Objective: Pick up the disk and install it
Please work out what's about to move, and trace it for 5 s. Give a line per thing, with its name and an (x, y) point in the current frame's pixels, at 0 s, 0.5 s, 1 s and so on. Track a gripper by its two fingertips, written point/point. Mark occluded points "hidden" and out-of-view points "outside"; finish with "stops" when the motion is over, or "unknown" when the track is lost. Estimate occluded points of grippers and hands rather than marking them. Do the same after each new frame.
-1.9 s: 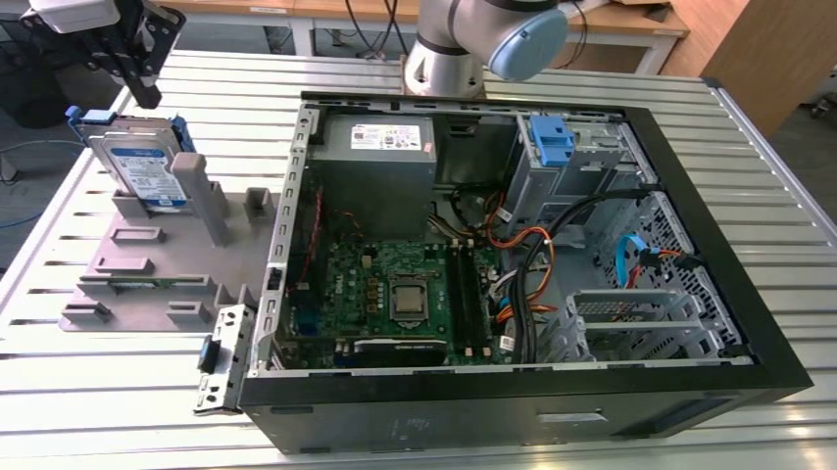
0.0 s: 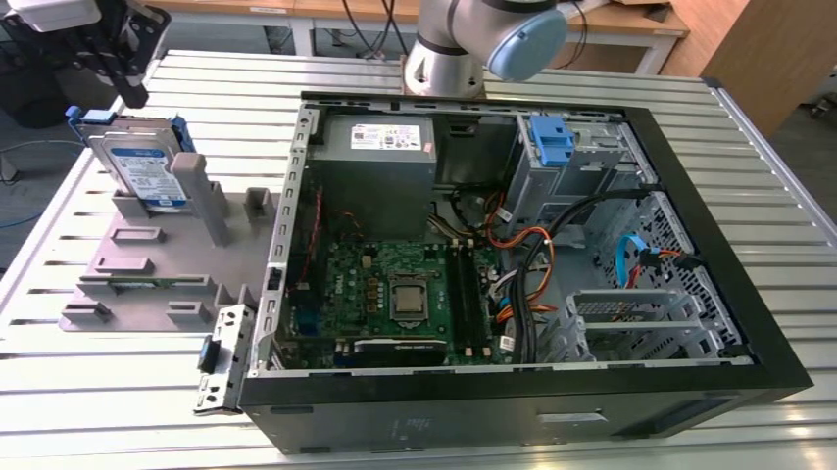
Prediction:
gripper: (130, 133)/(129, 133) (126, 133)/(126, 133) (126, 133)/(125, 133) (126, 133)/(125, 133) (124, 131)/(124, 131) (118, 131)/(117, 131) (112, 132)/(111, 132) (111, 136)/(110, 136) stops

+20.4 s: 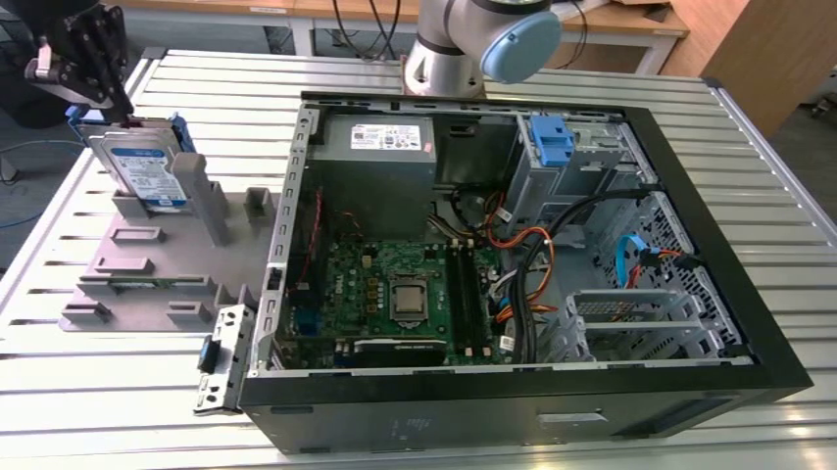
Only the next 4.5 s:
gripper: (113, 144)/(110, 149) (115, 140)/(108, 153) (117, 134)/(104, 158) (118, 132)/(104, 161) (122, 137)/(108, 166) (124, 142)/(111, 170) (124, 145)/(114, 173) (126, 149)/(117, 177) stops

